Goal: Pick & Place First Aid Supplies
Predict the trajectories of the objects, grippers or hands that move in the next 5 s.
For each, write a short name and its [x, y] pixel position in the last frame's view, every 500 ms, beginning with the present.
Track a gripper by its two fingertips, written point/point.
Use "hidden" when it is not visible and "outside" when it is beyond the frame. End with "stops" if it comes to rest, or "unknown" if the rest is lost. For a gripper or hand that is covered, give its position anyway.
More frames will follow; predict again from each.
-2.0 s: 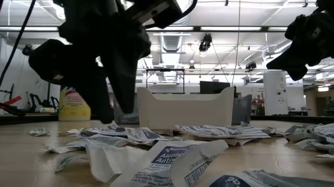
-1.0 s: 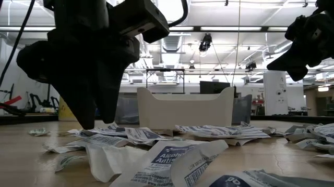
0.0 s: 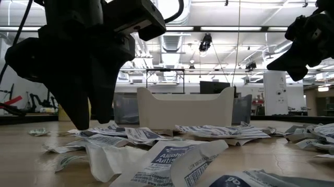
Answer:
white and blue alcohol wipe packet: [102, 141] [103, 141] [104, 142] [104, 142] [102, 144] [99, 144] [100, 116] [100, 87] [118, 62] [148, 39] [164, 38]
white and blue alcohol wipe packet: [144, 135] [145, 135] [146, 135] [146, 135] [142, 128] [145, 131] [146, 133] stops
robot's left gripper: [85, 128]/[103, 123] [83, 134]/[101, 130] [84, 138]/[102, 133] [87, 132]/[105, 127] [79, 148]/[97, 145] [80, 150]/[91, 149] [102, 137]/[103, 137] [114, 98]/[114, 98] [118, 23]/[118, 23] [155, 2]/[155, 2] [163, 35]/[163, 35]

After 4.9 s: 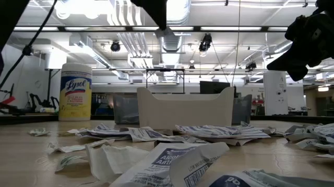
white and blue alcohol wipe packet: [165, 33] [160, 57] [157, 72] hidden hidden hidden hidden [131, 117] stops
robot's left gripper: [162, 30]/[162, 30] [163, 50]/[163, 50] [155, 82]/[155, 82] [149, 103]/[149, 103] [150, 106]/[150, 106] [148, 110]/[149, 109] [147, 93]/[149, 91] [138, 67]/[141, 63] [133, 43]/[137, 35] [164, 8]/outside [150, 71]/[157, 65]

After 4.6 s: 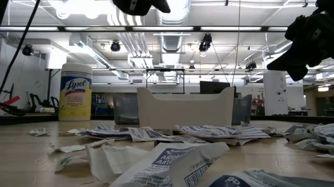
white and blue alcohol wipe packet: [146, 135] [146, 135] [146, 135] [146, 135] [145, 135] [145, 135] [141, 135] [135, 134] [136, 135] [138, 136] [139, 136]
white plastic bin: [185, 110] [185, 110] [185, 110] [185, 110] [186, 109] [187, 108] [188, 109] [190, 110] [191, 110] stops
robot's left gripper: [166, 12]/outside [150, 80]/[155, 76] [153, 100]/[155, 97] [153, 118]/[156, 118] [149, 124]/[152, 125] [148, 134]/[151, 137] [152, 131]/[153, 132] [154, 129]/[154, 129] [155, 126]/[155, 126] [167, 110]/[167, 110] [162, 109]/[162, 109]

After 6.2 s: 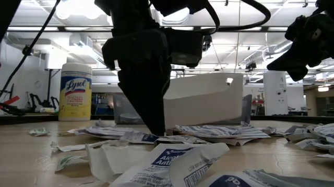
white and blue alcohol wipe packet: [141, 138] [151, 102] [161, 66] [168, 38] [163, 46] [153, 74] hidden hidden hidden hidden hidden
white plastic bin: [196, 101] [193, 104] [191, 107] [189, 110] stops
robot's left gripper: [160, 136]/[159, 139] [159, 137]/[159, 138] [165, 94]/[165, 94] [172, 22]/[172, 22] [164, 39]/[164, 39] [155, 74]/[155, 74] [146, 90]/[146, 90] [153, 95]/[153, 95] [152, 103]/[153, 103] [154, 90]/[160, 89] [160, 40]/[166, 34]

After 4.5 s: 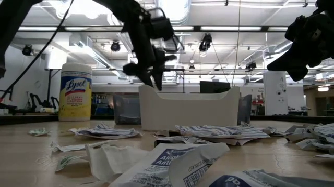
robot's left gripper: [154, 90]/[160, 89] [160, 40]/[166, 34] [157, 22]/[166, 13] [153, 44]/[163, 37] [129, 59]/[134, 54] [96, 58]/[97, 54] [81, 54]/[79, 49] [76, 50]/[72, 46] [76, 45]/[72, 41] [73, 50]/[69, 47] [72, 55]/[68, 52]
robot's right gripper: [268, 69]/[268, 69] [268, 68]/[268, 68] [273, 66]/[273, 66] [283, 56]/[283, 56] [281, 43]/[281, 43] [273, 47]/[273, 47] [285, 64]/[285, 64] [302, 82]/[302, 82] [312, 82]/[312, 82] [306, 84]/[313, 88] [311, 94]/[319, 98]

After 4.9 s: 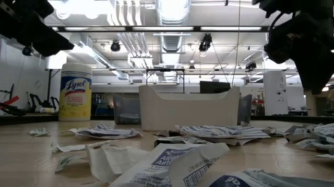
small wipe packet: [310, 128] [310, 128] [310, 128] [310, 121] [309, 106] [309, 90] [266, 79] [211, 69] [169, 64] [171, 80] [173, 89]
robot's left gripper: [72, 55]/[68, 52] [73, 55]/[69, 52] [62, 50]/[55, 45] [56, 54]/[48, 50] [55, 56]/[47, 52] [53, 56]/[45, 51] [53, 56]/[46, 51] [53, 56]/[46, 51] [55, 53]/[48, 47] [60, 54]/[54, 48] [64, 55]/[59, 50]
robot's right gripper: [309, 91]/[316, 95] [315, 101]/[324, 105] [311, 117]/[320, 119] [319, 137]/[328, 137] [329, 130]/[330, 130] [321, 104]/[321, 104] [228, 48]/[228, 48] [187, 54]/[187, 54] [167, 67]/[167, 67] [169, 86]/[169, 86] [172, 90]/[172, 90]

